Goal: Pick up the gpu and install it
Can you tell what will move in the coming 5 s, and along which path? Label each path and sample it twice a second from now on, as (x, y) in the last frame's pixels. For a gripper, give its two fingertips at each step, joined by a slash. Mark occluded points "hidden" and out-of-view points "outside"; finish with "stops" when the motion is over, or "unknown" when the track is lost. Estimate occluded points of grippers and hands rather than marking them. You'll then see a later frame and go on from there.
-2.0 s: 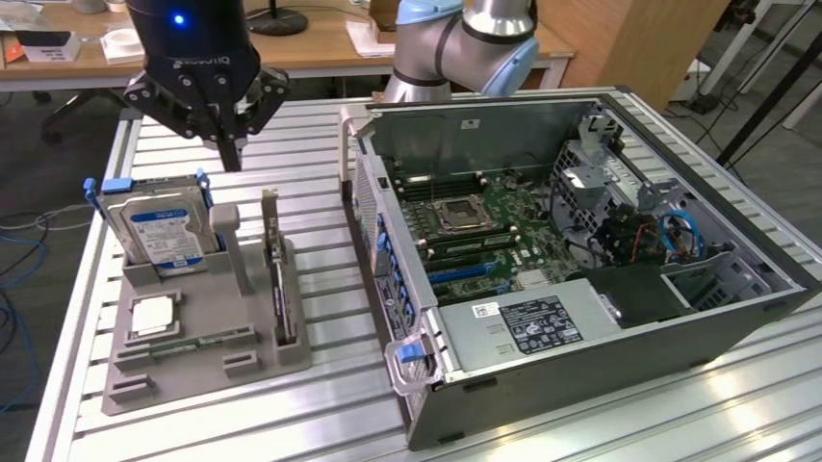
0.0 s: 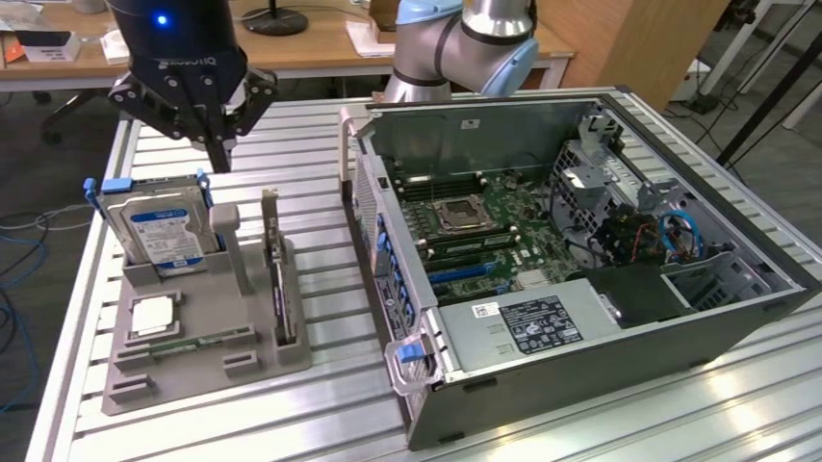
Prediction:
gripper: (223, 169)/(223, 169) (232, 168)/(231, 168) (237, 168)/(237, 168) (239, 168)/(239, 168) (240, 168)/(240, 168) (242, 168)/(241, 168) (243, 167)/(243, 168) (244, 167)/(243, 167) (244, 167)/(243, 167) (244, 167)/(244, 167) (255, 166)/(254, 166)

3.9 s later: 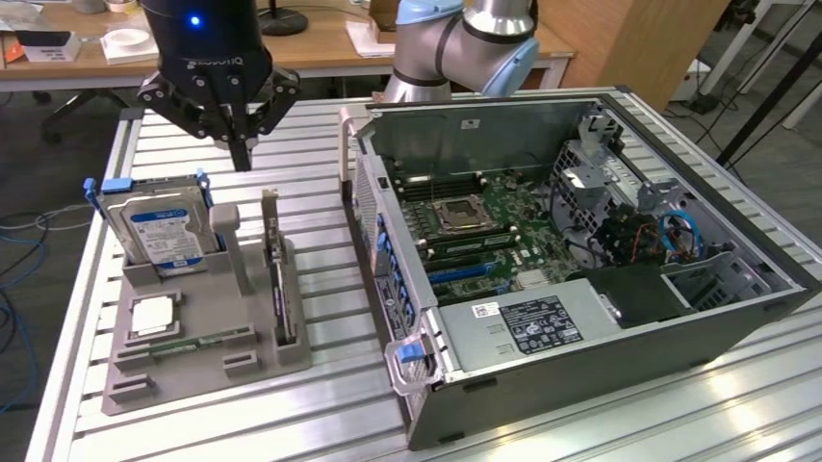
gripper: (244, 167)/(243, 167) (244, 167)/(243, 167) (252, 166)/(252, 167) (259, 166)/(258, 166) (259, 166)/(258, 166) (259, 166)/(258, 166) (264, 166)/(253, 166) (273, 165)/(243, 167) (281, 163)/(235, 166) stops

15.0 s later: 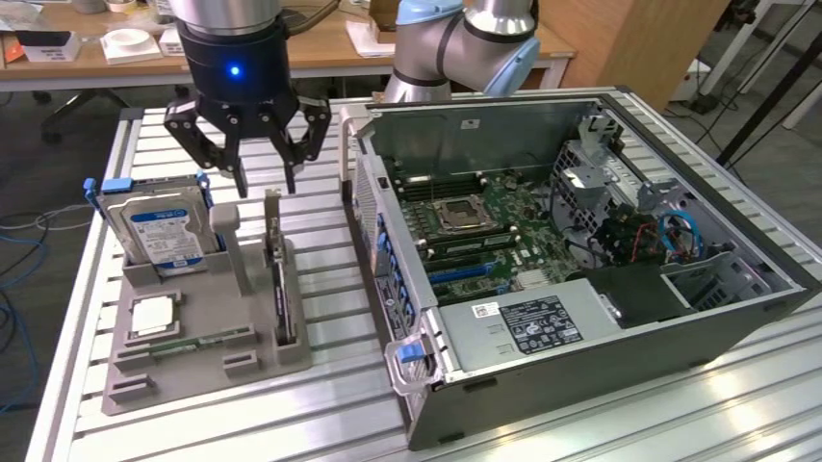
gripper: (289, 190)/(246, 193) (289, 191)/(246, 195) (290, 193)/(247, 197) (290, 195)/(247, 199) (290, 198)/(248, 202) (291, 202)/(248, 205) (291, 206)/(249, 209) (292, 210)/(250, 214) (293, 214)/(251, 218) (293, 219)/(252, 223) (294, 224)/(252, 228)

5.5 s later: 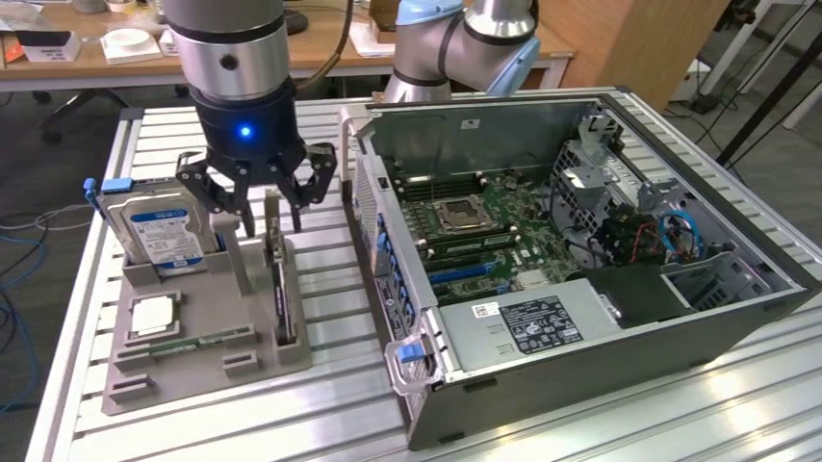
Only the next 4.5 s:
gripper: (295, 230)/(253, 234) (296, 235)/(255, 239) (297, 240)/(256, 245) (298, 246)/(257, 250) (299, 250)/(257, 255) (299, 255)/(258, 259) (300, 260)/(259, 264) (299, 264)/(260, 268) stops

